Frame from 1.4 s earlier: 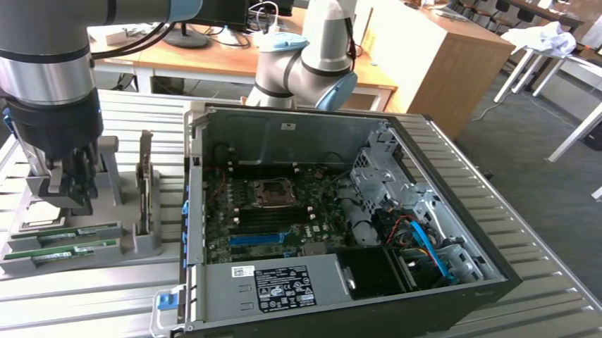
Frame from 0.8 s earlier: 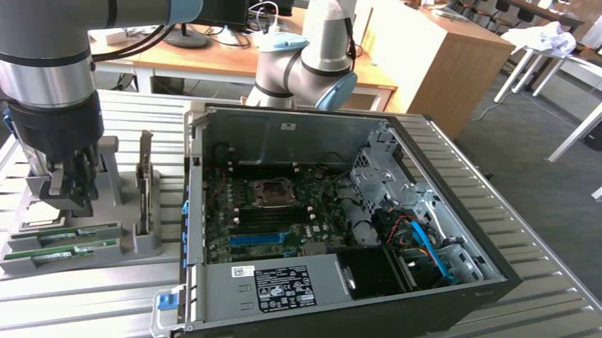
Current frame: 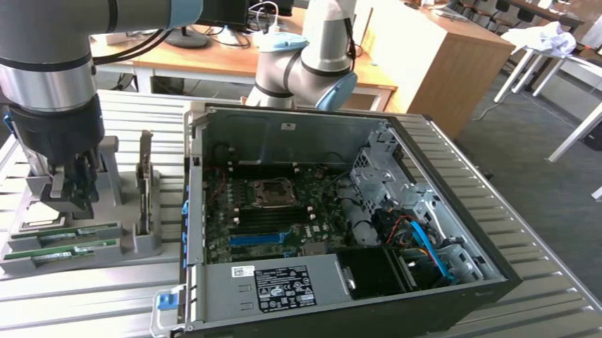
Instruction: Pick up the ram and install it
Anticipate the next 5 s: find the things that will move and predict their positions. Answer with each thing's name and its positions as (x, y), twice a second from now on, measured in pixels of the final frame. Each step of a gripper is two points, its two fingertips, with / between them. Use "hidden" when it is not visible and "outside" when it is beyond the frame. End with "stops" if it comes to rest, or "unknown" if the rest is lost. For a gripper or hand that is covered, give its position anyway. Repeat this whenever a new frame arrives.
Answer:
gripper: (89, 203)/(84, 218) (89, 204)/(84, 219) (89, 206)/(85, 220) (90, 207)/(85, 222) (90, 208)/(86, 223) (91, 210)/(86, 224) (91, 211)/(87, 226) (90, 212)/(86, 227) (83, 214)/(78, 228) (79, 215)/(74, 230) (77, 217)/(72, 232)

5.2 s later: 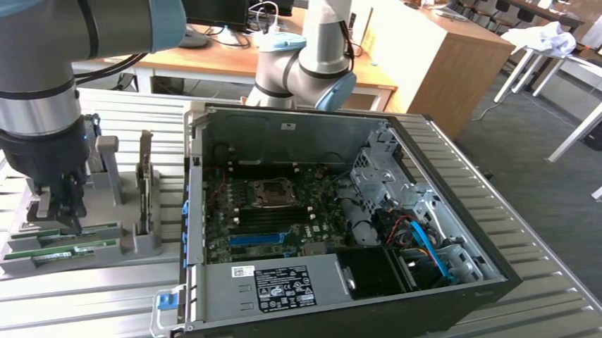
gripper: (77, 218)/(72, 233) (76, 219)/(71, 234) (75, 221)/(71, 236) (75, 222)/(70, 237) (74, 223)/(70, 238) (73, 225)/(68, 239) (72, 226)/(67, 241) (71, 227)/(66, 242) (68, 228)/(63, 243) (65, 229)/(61, 244) (62, 230)/(58, 245)

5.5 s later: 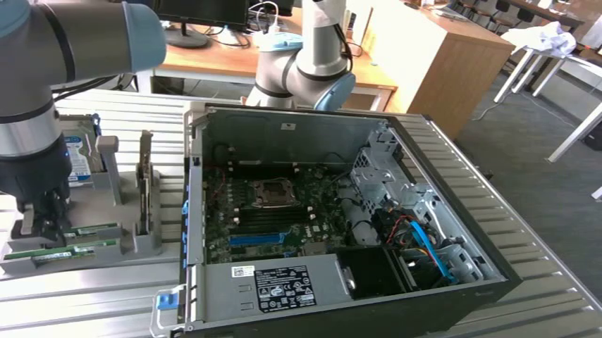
gripper: (61, 231)/(57, 246) (61, 233)/(57, 248) (62, 236)/(58, 251) (63, 239)/(59, 254) (64, 242)/(60, 256) (66, 243)/(62, 257) (67, 244)/(63, 259) (67, 245)/(64, 260) (67, 245)/(64, 260) (66, 251)/(65, 254) (66, 252)/(65, 253)

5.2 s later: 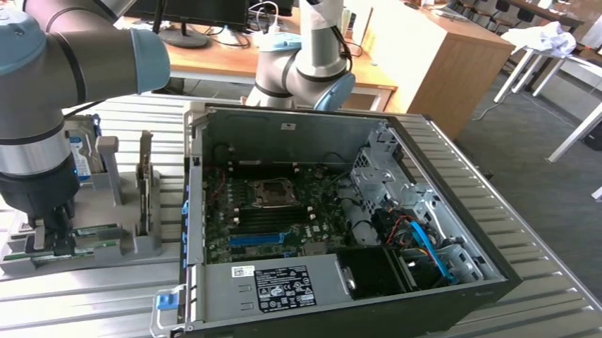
green RAM stick: (61, 253) (61, 253) (61, 252) (60, 250) (59, 247) (57, 245) (56, 242) (54, 240) (53, 238) stops
gripper: (66, 252)/(65, 253) (66, 252)/(65, 253) (65, 251)/(65, 252) (64, 248)/(64, 249) (63, 245)/(63, 246) (62, 243)/(61, 244) (61, 240)/(60, 241) (59, 238)/(59, 239) (58, 235)/(58, 237) stops

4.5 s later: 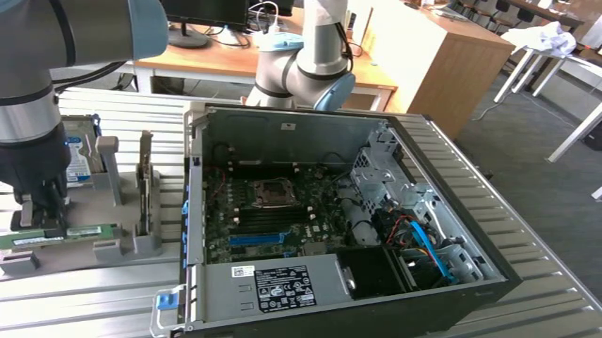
green RAM stick: (53, 237) (52, 235) (51, 233) (51, 232) (50, 231) (49, 229) (49, 228) (48, 226) stops
gripper: (58, 233)/(57, 234) (57, 232)/(57, 233) (56, 230)/(56, 231) (56, 229)/(55, 230) (55, 228)/(55, 229) (54, 227)/(54, 228) (54, 225)/(54, 226) (53, 224)/(53, 225) (53, 222)/(52, 223) stops

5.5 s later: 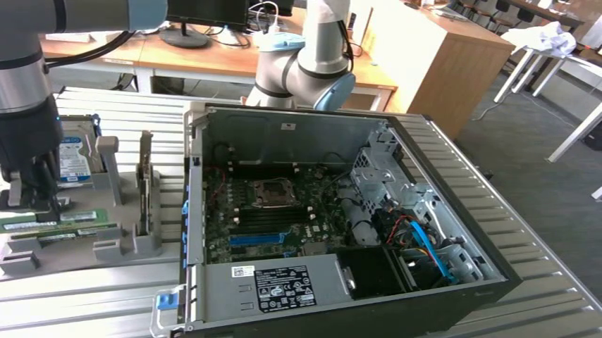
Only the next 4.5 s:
green RAM stick: (45, 221) (44, 219) (43, 217) (42, 215) (41, 213) (40, 211) (39, 208) (38, 206) (36, 203) (35, 201)
gripper: (51, 218)/(50, 219) (50, 216)/(49, 217) (49, 215)/(49, 216) (48, 213)/(48, 214) (48, 211)/(47, 212) (46, 208)/(46, 209) (45, 205)/(45, 207) (44, 203)/(44, 204) (43, 200)/(42, 201) (41, 197)/(41, 198)

